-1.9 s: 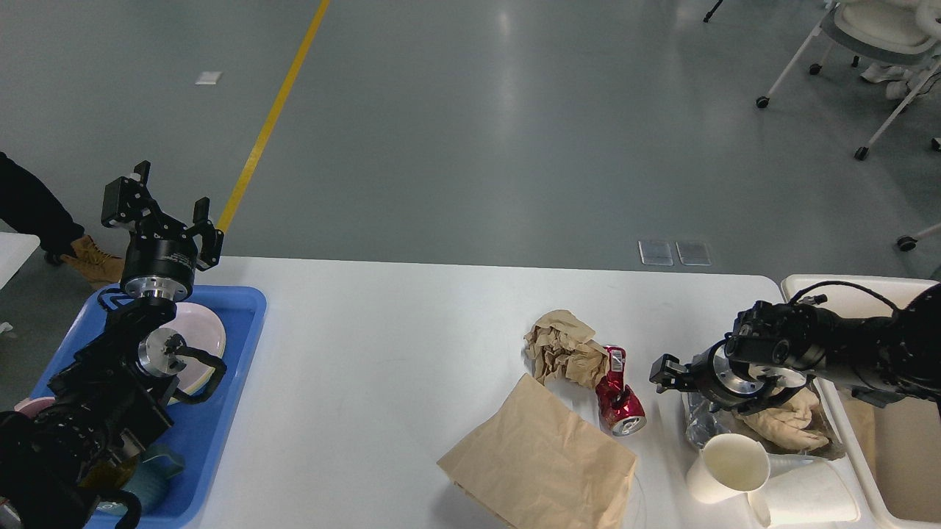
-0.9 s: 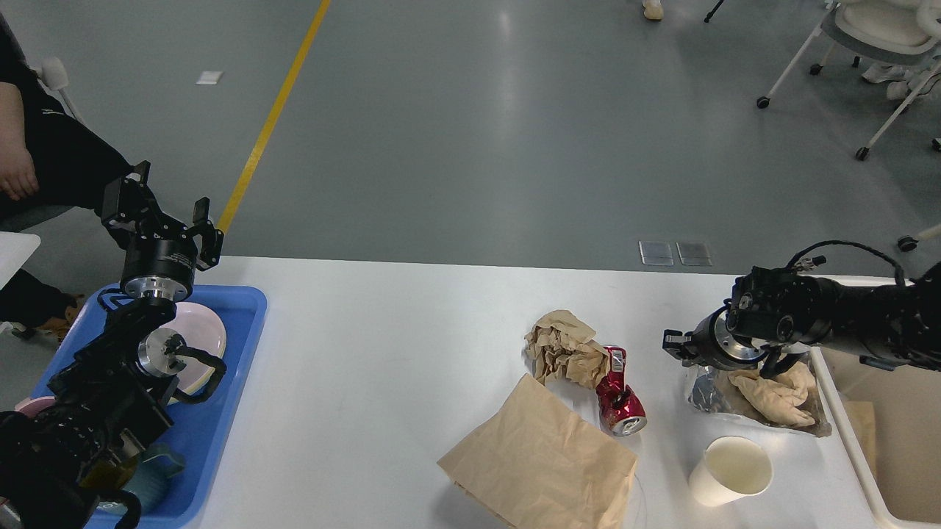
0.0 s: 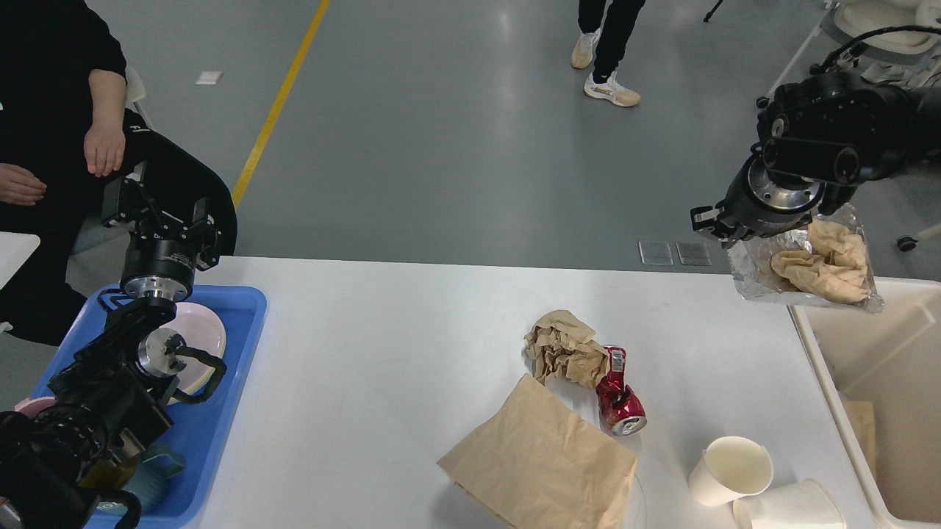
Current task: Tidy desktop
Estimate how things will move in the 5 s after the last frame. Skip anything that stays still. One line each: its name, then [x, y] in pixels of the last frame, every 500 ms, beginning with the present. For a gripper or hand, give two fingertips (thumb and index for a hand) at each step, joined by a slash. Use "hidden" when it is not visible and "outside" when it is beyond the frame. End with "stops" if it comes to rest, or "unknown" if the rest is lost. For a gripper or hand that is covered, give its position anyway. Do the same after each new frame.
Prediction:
foil tray: [804, 262] [881, 311] [887, 378] [872, 409] [868, 419] stops
crumpled beige napkin: [823, 264] [903, 315] [909, 398] [888, 458] [881, 478] stops
white paper cup: [731, 470] [731, 470] [731, 470] [731, 470] [731, 470] [731, 470] [731, 470] [731, 470] [735, 463] [740, 445] [760, 268]
hand on the right: [87, 160]/[93, 175] [98, 162]/[103, 176] [96, 159]/[101, 175] [97, 159]/[103, 175] [98, 159]/[103, 175] [45, 52]/[56, 64] outside outside outside outside outside
hand on the left: [29, 173]/[46, 188] [15, 141]/[21, 155] outside outside outside outside outside outside outside outside outside
robot's right gripper: [720, 238]/[720, 238] [810, 279]/[810, 279] [846, 316]/[919, 328] [836, 281]/[906, 297] [729, 257]/[797, 273] [694, 329]/[766, 345] [679, 411]/[746, 434] [677, 431]/[740, 456] [705, 458]/[705, 458] [711, 417]/[711, 417] [733, 226]/[733, 226]

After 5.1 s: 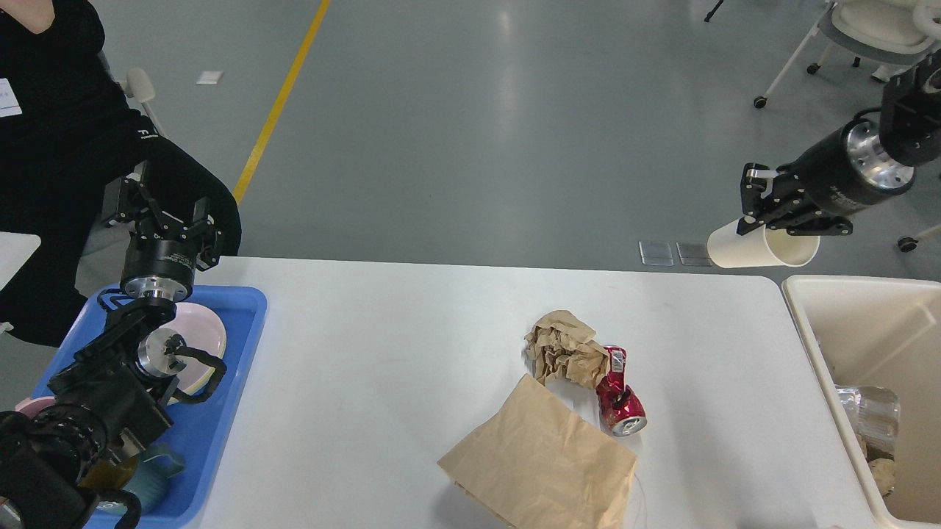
white paper cup: [763, 245] [824, 263] [882, 368] [850, 376] [850, 376] [850, 376] [850, 376] [850, 376] [850, 376] [850, 376] hidden
robot's right gripper: [740, 210]/[740, 210] [846, 211]/[846, 211] [931, 296]/outside [848, 253]/[909, 286] [666, 230]/[729, 245] [567, 312]/[634, 317] [584, 413]/[649, 422] [591, 445]/[655, 458] [581, 451]/[643, 471] [587, 455]/[643, 477] [608, 468]/[608, 468]

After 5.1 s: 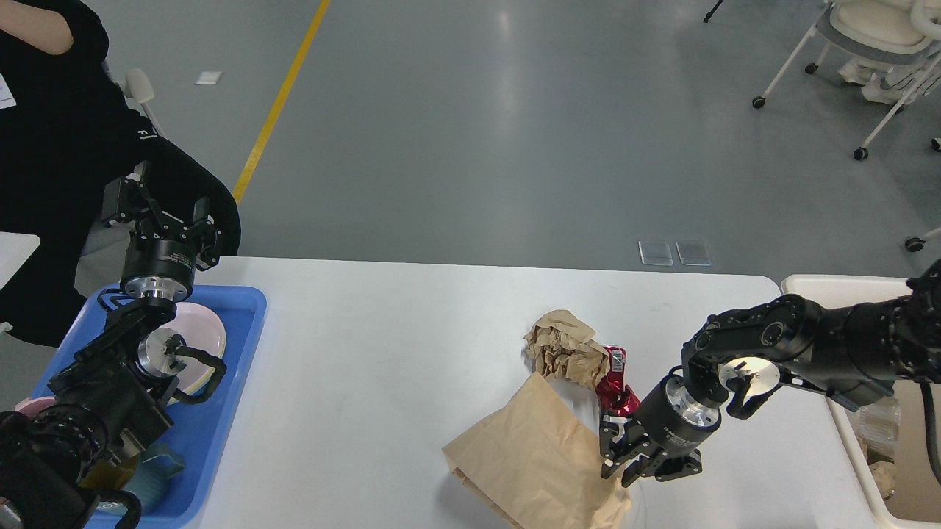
brown paper bag: [541, 463] [533, 455] [538, 426] [545, 345] [682, 226] [895, 304] [910, 418] [900, 453] stops
robot's right gripper: [607, 470]/[607, 470] [602, 457]/[602, 457] [599, 407]/[599, 407] [585, 279]/[585, 279] [745, 212]/[745, 212] outside outside [813, 243]/[852, 289] [588, 204]/[645, 212] [535, 209]/[600, 207] [529, 240]/[598, 244]

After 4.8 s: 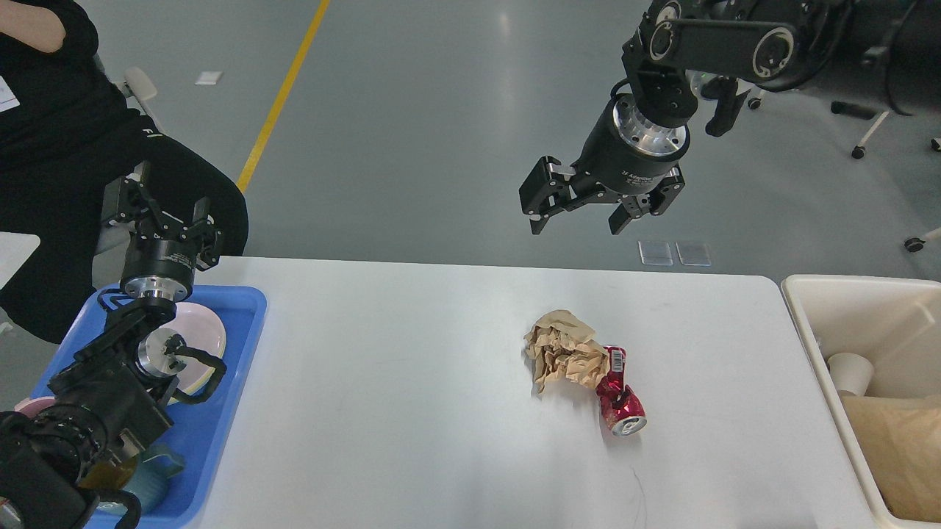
crumpled brown paper: [566, 350] [566, 350] [566, 350] [566, 350] [566, 352] [562, 353] [553, 330] [640, 293] [749, 255] [853, 315] [852, 381]
robot's right gripper: [529, 219]/[601, 220] [542, 263]/[601, 272] [570, 319]/[626, 326] [568, 320]/[623, 327] [562, 321]/[612, 327] [570, 337]/[577, 337] [550, 332]/[550, 332] [580, 210]/[580, 210] [757, 173]/[757, 173] [888, 289]/[916, 313] [884, 305]/[936, 349]

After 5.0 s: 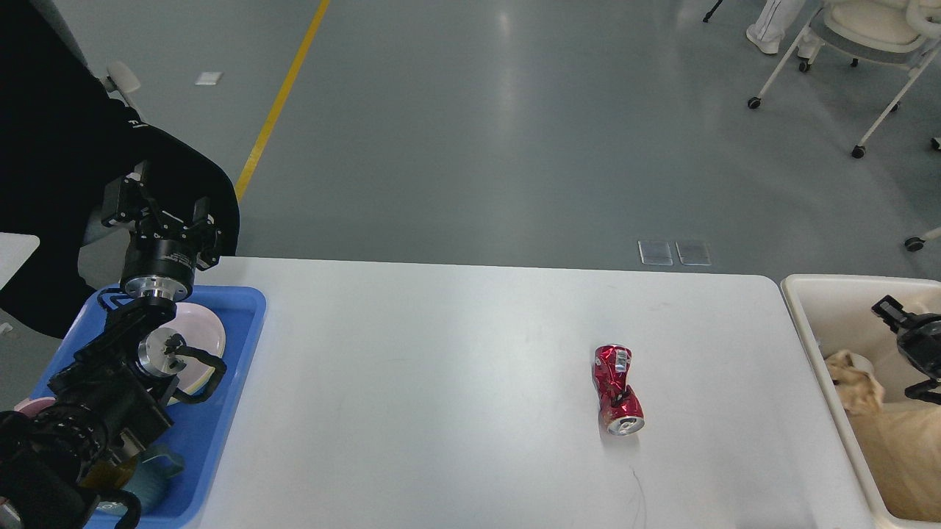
crumpled brown paper: [853, 382] [835, 363] [825, 353] stops
hand on the left: outside outside outside outside outside outside outside outside [6, 160]/[10, 170] [7, 179]/[10, 189] [7, 182]/[10, 193]
robot's right gripper: [886, 305]/[938, 350] [781, 219]/[832, 253] [577, 233]/[635, 240] [525, 329]/[589, 323] [521, 331]/[586, 323] [520, 328]/[586, 320] [521, 323]/[586, 317] [528, 330]/[592, 325] [527, 332]/[591, 327] [528, 342]/[592, 337] [529, 343]/[593, 339]

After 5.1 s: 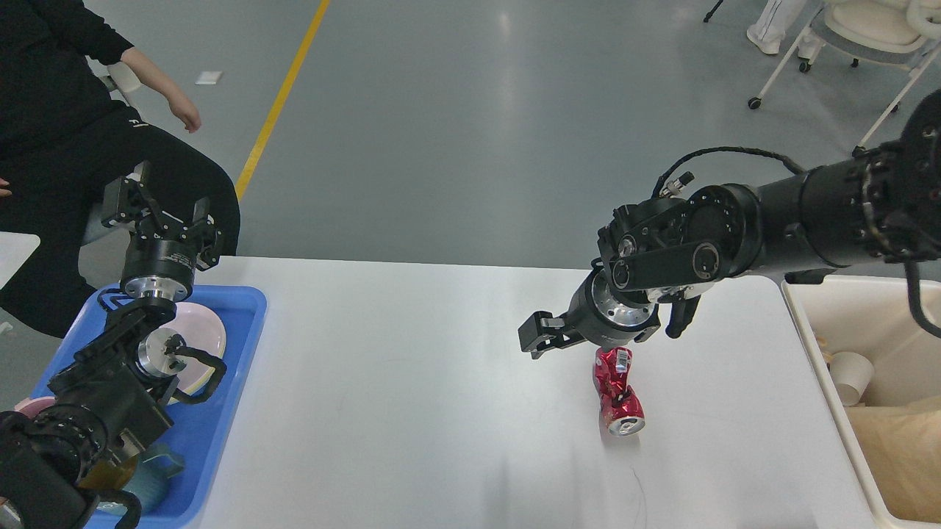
crushed red can: [619, 391] [619, 391] [619, 391] [619, 391] [619, 391] [619, 391] [619, 391] [619, 391] [626, 356] [641, 276] [650, 210]
hand on the right: [187, 128]/[194, 132] [183, 127]/[191, 133] [178, 126]/[185, 134] [186, 129]/[193, 135] [184, 129]/[191, 135] [187, 129]/[194, 135] [187, 130]/[194, 135] [190, 132]/[198, 138] [203, 140]/[212, 146] [218, 151]/[227, 157] [219, 154]/[228, 160]
hand on the left: [7, 182]/[10, 193] [7, 182]/[10, 193] [6, 182]/[10, 193] outside outside outside outside outside [3, 175]/[6, 188] [33, 165]/[44, 179] [41, 173]/[47, 187]
robot's right gripper: [529, 344]/[593, 339] [529, 349]/[594, 344] [524, 332]/[589, 334] [521, 323]/[585, 324] [528, 318]/[589, 315] [544, 355]/[599, 357] [586, 372]/[636, 368] [598, 381]/[628, 380] [610, 367]/[619, 366] [639, 262]/[647, 262] [661, 187]/[669, 190]

